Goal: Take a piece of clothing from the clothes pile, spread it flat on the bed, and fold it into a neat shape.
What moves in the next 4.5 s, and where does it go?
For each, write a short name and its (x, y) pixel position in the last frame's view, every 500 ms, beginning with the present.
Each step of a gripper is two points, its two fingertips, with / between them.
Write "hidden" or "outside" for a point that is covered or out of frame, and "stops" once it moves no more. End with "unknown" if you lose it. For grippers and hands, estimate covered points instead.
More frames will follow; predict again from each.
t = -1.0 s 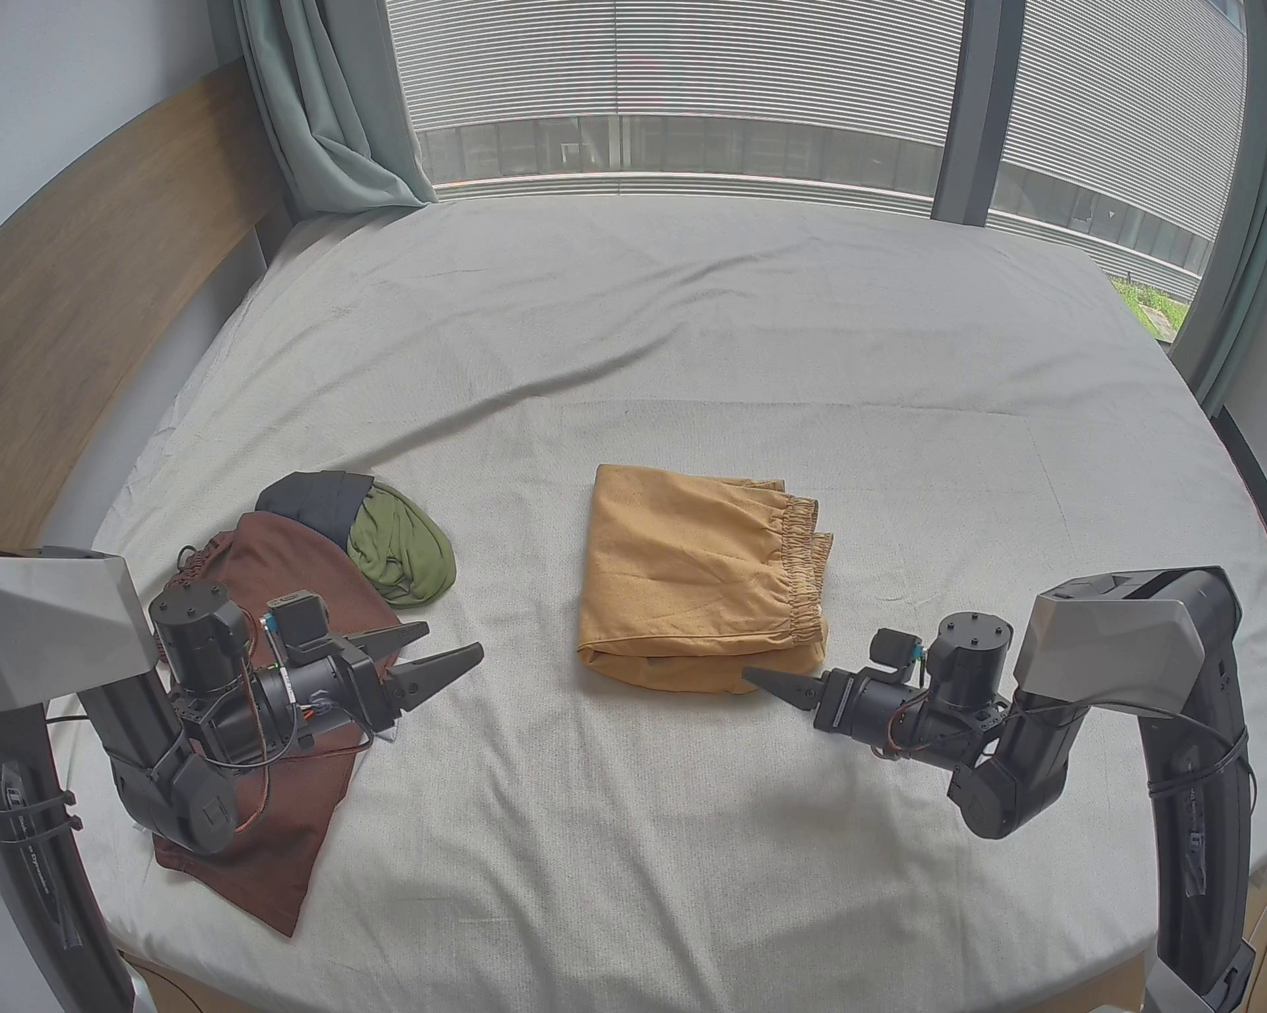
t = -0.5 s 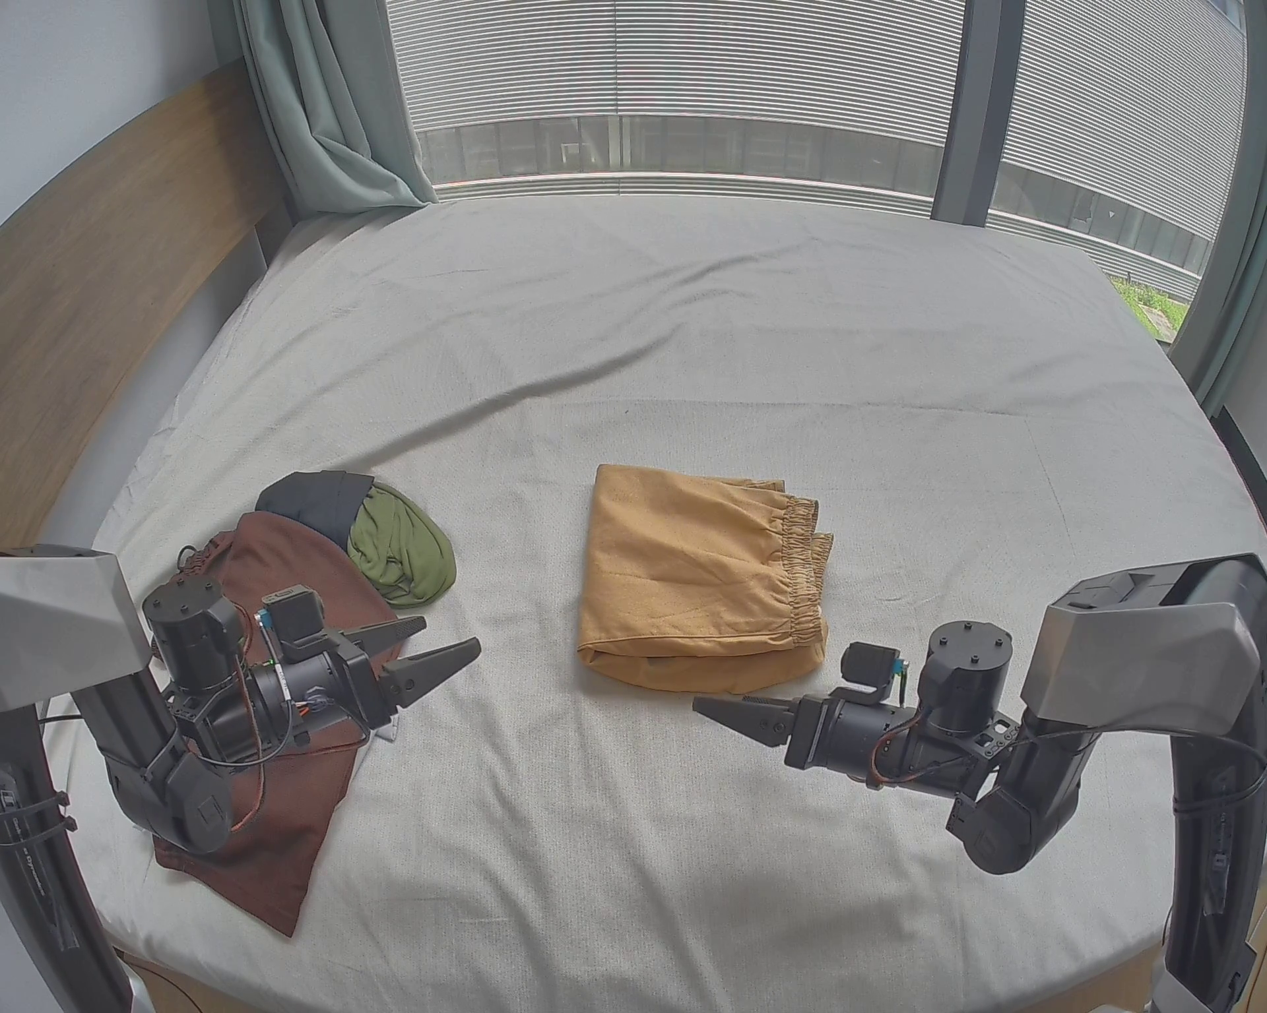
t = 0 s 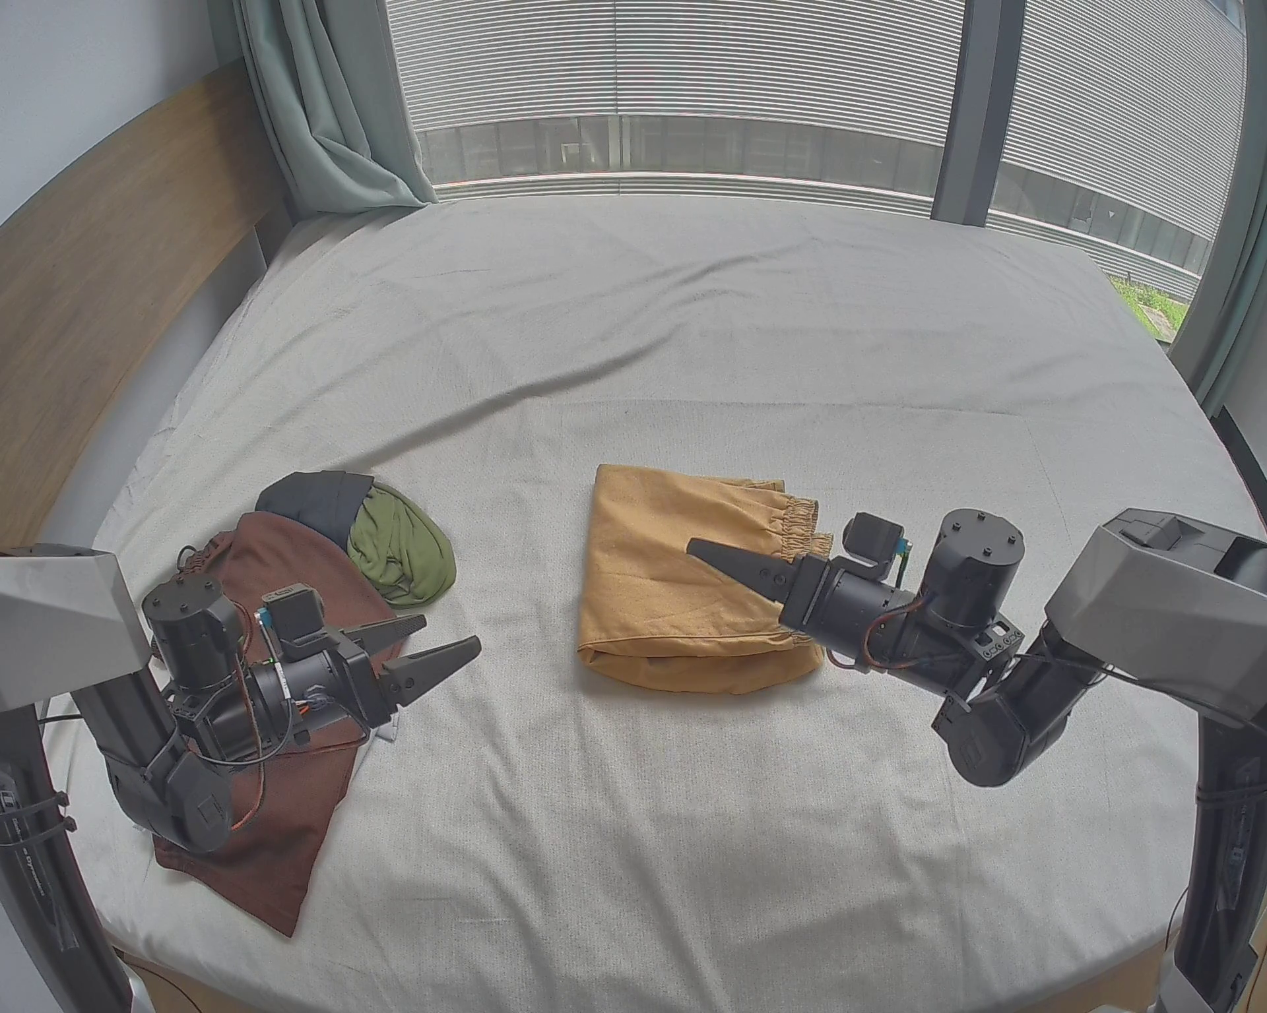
robot's left gripper: (425, 622)/(477, 647) (426, 626)/(478, 650) (427, 629)/(478, 653) (441, 634)/(485, 672) (451, 679)/(473, 804) (303, 659)/(331, 852) (187, 788)/(221, 963) (123, 861)/(194, 999) (66, 840)/(153, 908) (57, 848)/(147, 899)
robot's right gripper: (693, 543)/(731, 562) (717, 565)/(753, 586) (722, 600)/(758, 619) (773, 542)/(810, 557) (905, 595)/(964, 544) (1114, 623)/(1155, 548) (1180, 826)/(1226, 729) (1179, 860)/(1245, 799) (1191, 850)/(1258, 802) (1191, 851)/(1258, 803)

